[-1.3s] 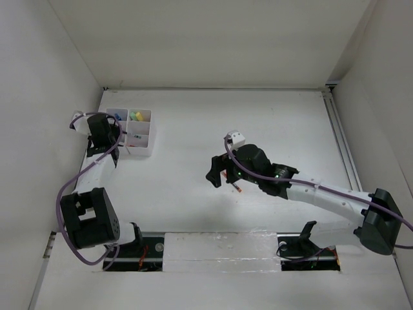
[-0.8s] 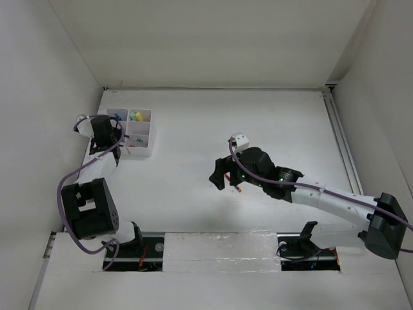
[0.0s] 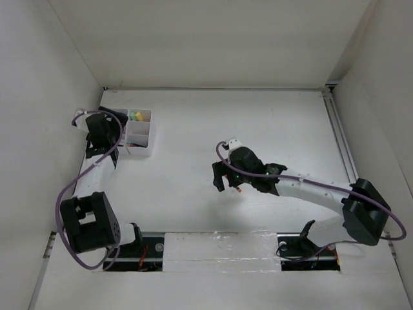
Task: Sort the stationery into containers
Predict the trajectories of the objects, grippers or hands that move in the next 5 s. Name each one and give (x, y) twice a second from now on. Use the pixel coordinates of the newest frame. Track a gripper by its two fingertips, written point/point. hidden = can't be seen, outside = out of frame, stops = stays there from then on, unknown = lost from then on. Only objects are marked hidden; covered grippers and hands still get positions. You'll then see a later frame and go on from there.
red pen: (230, 180) (230, 180) (218, 173) (193, 155) (165, 138) (155, 139) (137, 128) (126, 129) (130, 133) (132, 135) hidden
robot's left gripper: (114, 131)/(122, 114) (98, 104)/(113, 85) (110, 117)/(129, 103) (153, 133)/(163, 128) (157, 131)/(163, 128) (161, 130)/(161, 130) (124, 118)/(125, 117) (110, 124)/(111, 122) (117, 127)/(117, 126) (119, 129)/(119, 127) (121, 137)/(128, 123)
robot's right gripper: (214, 182)/(233, 174) (225, 182)/(240, 176) (231, 179)/(231, 179) (187, 149)/(187, 149) (165, 144)/(165, 144) (157, 149)/(163, 146) (185, 162)/(201, 157) (197, 173)/(213, 167) (199, 176)/(214, 169) stops

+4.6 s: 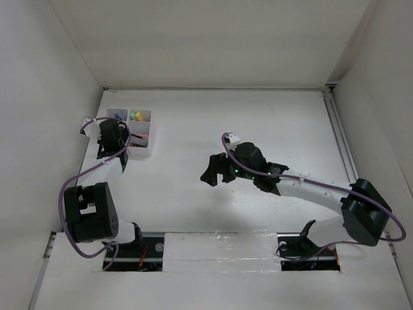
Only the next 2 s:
robot's left gripper: (120, 130)/(121, 127) (119, 135)/(126, 120) (95, 108)/(108, 86) (108, 139)/(130, 128) (109, 154)/(130, 142)
robot's right gripper: (200, 178)/(216, 172) (201, 177)/(216, 170) (210, 175)/(227, 167) (251, 160)/(272, 153) (288, 157)/(311, 155)

